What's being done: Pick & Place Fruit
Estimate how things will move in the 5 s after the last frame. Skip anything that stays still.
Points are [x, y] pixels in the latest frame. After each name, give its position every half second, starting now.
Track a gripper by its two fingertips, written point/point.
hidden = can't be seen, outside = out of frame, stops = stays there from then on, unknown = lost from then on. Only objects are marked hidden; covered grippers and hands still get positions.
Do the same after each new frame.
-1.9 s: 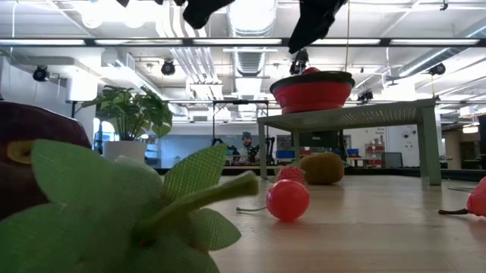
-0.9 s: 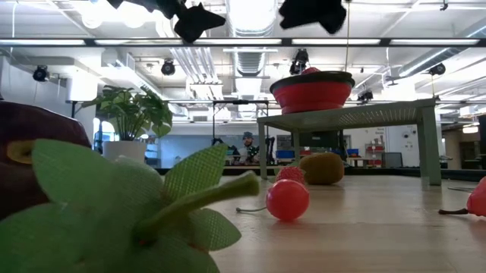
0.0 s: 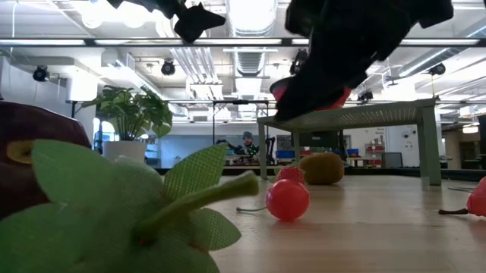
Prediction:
red strawberry: [290, 180] [290, 180] [290, 180] [291, 180] [295, 165] [299, 146] [296, 114] [288, 75] [284, 48] [293, 68] [291, 74]
robot's right gripper: [276, 108]/[275, 118] [274, 151]/[275, 154] [279, 166]/[284, 169] [273, 197]/[282, 194] [277, 188]/[280, 188] [273, 162]/[275, 163] [259, 92]/[260, 96] [256, 33]/[258, 36] [268, 49]/[270, 50] [276, 68]/[279, 69] [276, 74]/[281, 75]

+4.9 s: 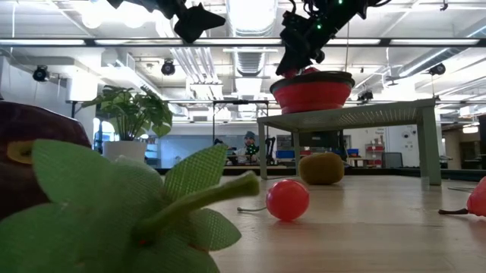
red fruit with dark stem: [483, 199] [483, 199] [483, 199] [483, 199] [483, 199] [483, 199] [483, 199] [484, 200] [484, 201] [462, 170] [404, 91]
robot's left gripper: [221, 23]/outside [221, 23]/outside [221, 23]/outside [221, 23]/outside [221, 23]/outside [221, 23]/outside [216, 31]/[203, 3] [213, 35]/[199, 8] stops
robot's right gripper: [276, 73]/[280, 74] [272, 66]/[280, 68] [263, 48]/[276, 57] [271, 18]/[276, 31] [338, 16]/[335, 34] [416, 30]/[403, 48] outside/[453, 105] outside/[469, 159] outside outside [434, 123]/[421, 124]

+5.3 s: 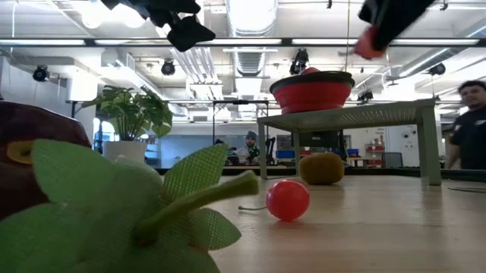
red fruit with dark stem: [370, 43] [338, 30] [329, 43] [328, 63] [327, 72] hidden hidden hidden hidden hidden hidden
robot's right gripper: [375, 55]/[369, 61] [330, 29]/[328, 34] [323, 48]/[325, 50] [330, 70]/[332, 71] [321, 74]/[324, 76] [320, 73]/[325, 76] [316, 44]/[322, 55] [316, 23]/[317, 35] [322, 15]/[322, 25] [304, 56]/[302, 57] [300, 107]/[293, 101]

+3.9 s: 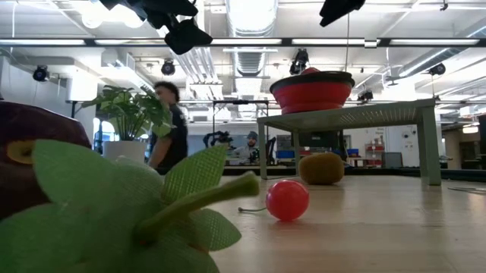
brown kiwi: [321, 168] [321, 168] [321, 168] [321, 168] [321, 168] [320, 167] [316, 161] [312, 154] [294, 81] [293, 22] [308, 42]
robot's right gripper: [321, 17]/[321, 26] [308, 41]/[306, 45] [297, 99]/[291, 93] [301, 128]/[294, 120] [317, 153]/[311, 145] [326, 181]/[319, 167] [334, 179]/[325, 171] [330, 173]/[321, 167] [306, 101]/[299, 106] [289, 15]/[288, 24] [310, 50]/[314, 54]

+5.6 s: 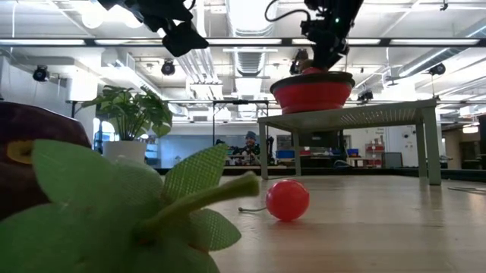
robot's left gripper: [204, 46]/[189, 19] [204, 46]/[189, 18] [204, 46]/[189, 18] [204, 46]/[189, 19] [205, 44]/[190, 17] [207, 42]/[194, 13] [182, 53]/[159, 24] [149, 66]/[95, 52] [125, 140]/[60, 136] [119, 182]/[43, 185] [109, 190]/[53, 194]
robot's right gripper: [312, 76]/[317, 77] [313, 88]/[319, 88] [322, 86]/[328, 86] [329, 63]/[335, 67] [318, 22]/[318, 35] outside/[321, 9] [345, 23]/[341, 30] [341, 24]/[338, 30] stops

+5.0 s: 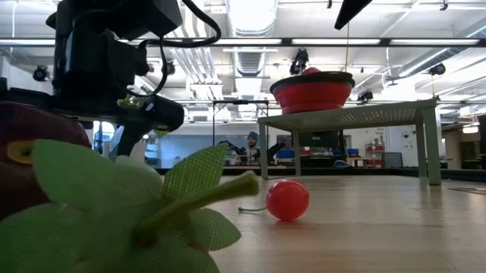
dark blackberry: hidden hidden [143, 103] hidden hidden hidden hidden hidden hidden [309, 3] [308, 39]
robot's left gripper: [109, 190]/[53, 194] [97, 190]/[70, 192] [151, 115]/[132, 112] outside outside outside outside outside outside outside outside
robot's right gripper: [340, 25]/[338, 30] [340, 26]/[338, 29] [337, 25]/[330, 26] [323, 4]/[316, 3] outside outside outside outside outside outside [311, 30]/[311, 30]

